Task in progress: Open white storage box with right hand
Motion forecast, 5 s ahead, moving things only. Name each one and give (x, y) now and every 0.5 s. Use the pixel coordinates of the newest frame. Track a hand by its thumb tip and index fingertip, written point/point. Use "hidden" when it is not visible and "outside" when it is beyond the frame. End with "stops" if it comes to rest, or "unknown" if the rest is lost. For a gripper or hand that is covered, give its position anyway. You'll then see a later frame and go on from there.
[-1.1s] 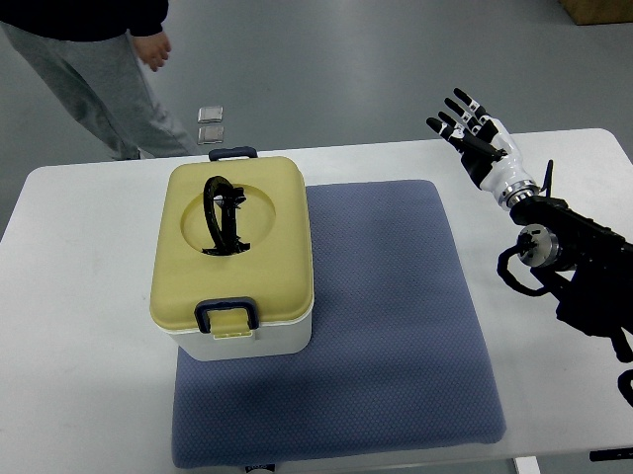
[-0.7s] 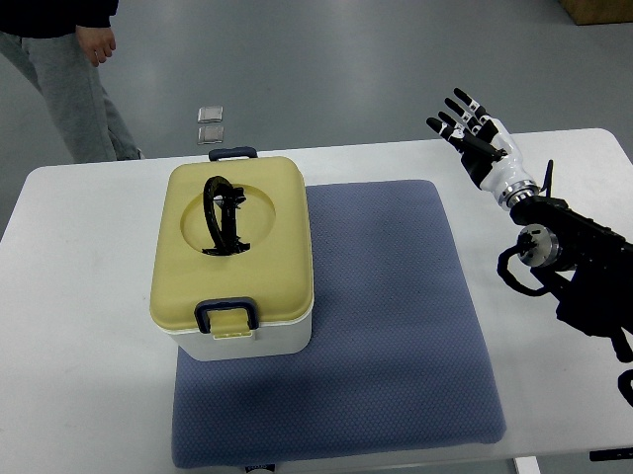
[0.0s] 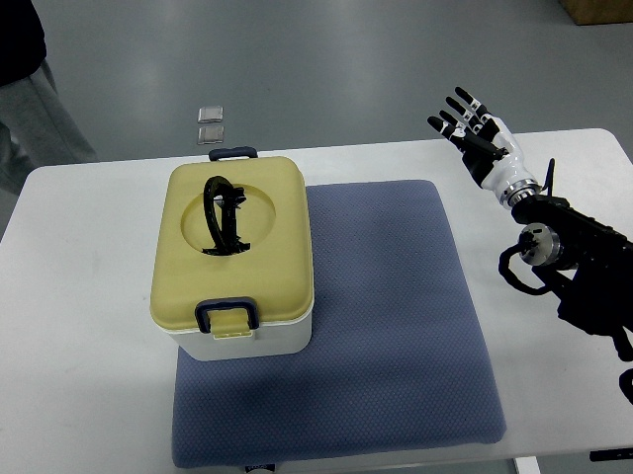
yellow box lid with black handle: (232, 243) (232, 243) (232, 243) (232, 243) (232, 243) (232, 243) (232, 243) (232, 243) (232, 243) (235, 243) (262, 198)
white and black robot hand: (429, 120)/(441, 113) (432, 116)/(445, 108) (432, 101)/(445, 92) (392, 86)/(408, 61) (337, 115)/(306, 55) (298, 166)/(214, 116) (279, 201)/(186, 183) (263, 227)/(175, 233) (248, 221)/(196, 231) (244, 214)/(218, 226) (283, 158)/(254, 167)

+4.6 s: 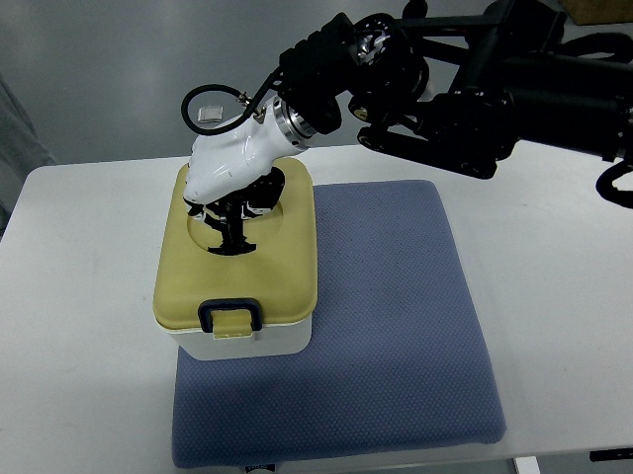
yellow box lid with black handle: (236, 243) (268, 187) (311, 146) (371, 173) (387, 208) (393, 227) (394, 241) (394, 251) (394, 258) stops
white and black robot hand: (244, 214)/(219, 226) (292, 145)/(262, 154) (348, 93)/(316, 98) (410, 127)/(382, 126) (427, 168)/(400, 166) (432, 190)/(406, 190) (426, 208)/(400, 208) (417, 222)/(391, 220) (415, 237)/(359, 214) (389, 219)/(331, 170) (382, 148)/(367, 104)

